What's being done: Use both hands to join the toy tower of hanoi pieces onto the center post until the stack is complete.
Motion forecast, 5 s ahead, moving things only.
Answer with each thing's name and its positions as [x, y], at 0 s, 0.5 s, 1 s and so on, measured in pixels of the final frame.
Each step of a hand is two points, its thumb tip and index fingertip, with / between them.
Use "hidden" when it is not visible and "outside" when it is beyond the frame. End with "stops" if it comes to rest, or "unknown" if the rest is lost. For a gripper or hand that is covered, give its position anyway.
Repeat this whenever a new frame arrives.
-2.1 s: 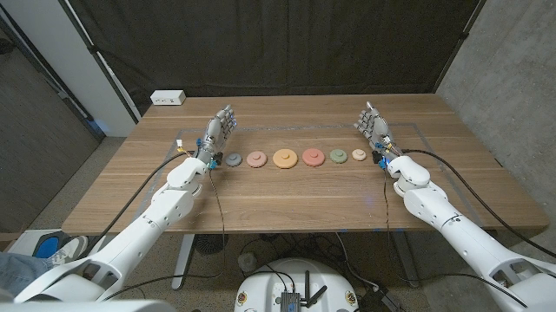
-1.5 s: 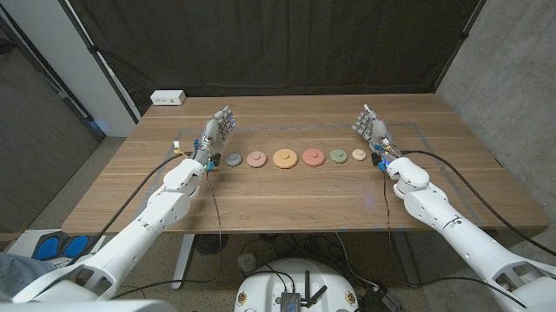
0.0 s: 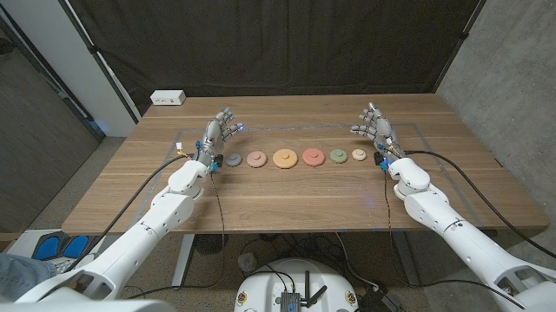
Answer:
left robot hand: [242, 127]/[230, 107] [242, 129]/[228, 109] [242, 131]/[227, 110] [242, 133]/[226, 110] [240, 137]/[225, 111] [239, 138]/[227, 113] [239, 140]/[227, 116] [236, 142]/[227, 115] [236, 136]/[224, 116] [236, 132]/[221, 116] [234, 133]/[219, 115]
right robot hand: [351, 131]/[370, 103] [348, 134]/[366, 104] [347, 136]/[362, 105] [348, 138]/[359, 106] [351, 140]/[359, 106] [352, 140]/[358, 107] [353, 140]/[355, 110] [354, 141]/[351, 115] [349, 129]/[354, 114] [345, 121]/[357, 111] [343, 123]/[355, 108]

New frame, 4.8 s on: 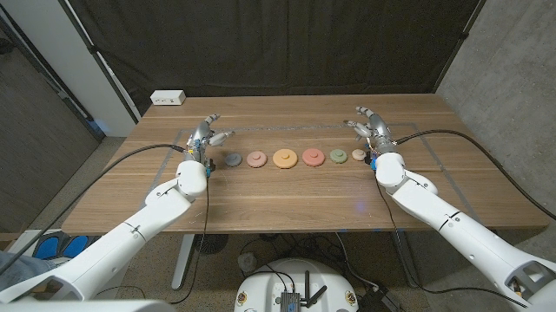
left robot hand: [235, 133]/[219, 115] [233, 133]/[218, 114] [233, 135]/[220, 113] [233, 136]/[222, 112] [233, 137]/[223, 112] [233, 139]/[224, 117] [231, 142]/[224, 122] [229, 146]/[223, 127] [228, 146]/[222, 127] [229, 146]/[225, 128] [232, 144]/[227, 126]
right robot hand: [344, 122]/[356, 108] [341, 123]/[353, 107] [340, 124]/[350, 106] [338, 126]/[347, 105] [336, 127]/[344, 106] [337, 129]/[344, 110] [339, 132]/[346, 114] [342, 135]/[349, 116] [345, 137]/[351, 118] [345, 141]/[349, 123] [344, 145]/[347, 127]

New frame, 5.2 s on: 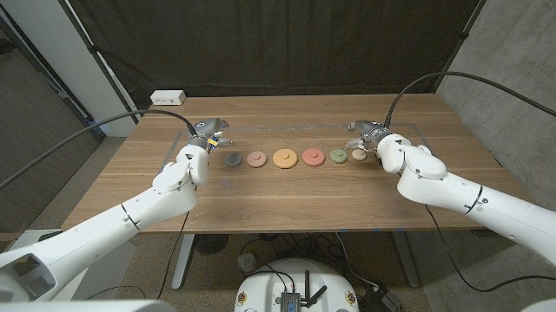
right robot hand: [344, 147]/[347, 128] [340, 151]/[343, 129] [335, 152]/[338, 130] [329, 151]/[332, 129] [323, 152]/[326, 129] [318, 154]/[321, 130] [314, 155]/[317, 131] [311, 157]/[314, 133] [308, 158]/[312, 134] [309, 160]/[311, 136] [309, 162]/[311, 139]

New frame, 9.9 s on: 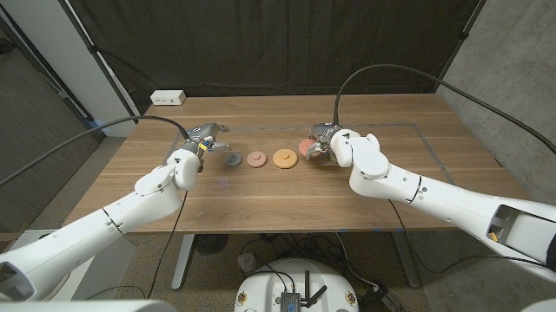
red wooden disc: [309, 147] [303, 146] [297, 146] [292, 147] [288, 148] [286, 149] [283, 151] [282, 152] [283, 154] stops
right robot hand: [307, 158]/[309, 137] [301, 157]/[303, 136] [295, 157]/[297, 136] [290, 157]/[291, 136] [287, 158]/[287, 138] [284, 160]/[284, 139] [281, 161]/[281, 140] [281, 162]/[281, 141] stops

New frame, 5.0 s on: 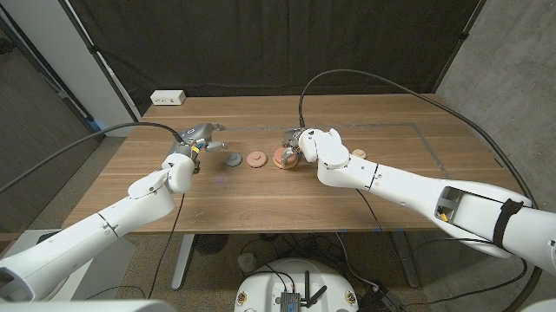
right robot hand: [283, 165]/[284, 145] [285, 165]/[285, 144] [285, 165]/[285, 144] [285, 165]/[286, 143] [286, 164]/[287, 142] [288, 161]/[289, 139] [291, 156]/[293, 135] [295, 152]/[297, 132] [301, 150]/[302, 130] [311, 147]/[313, 128] [320, 146]/[323, 127]

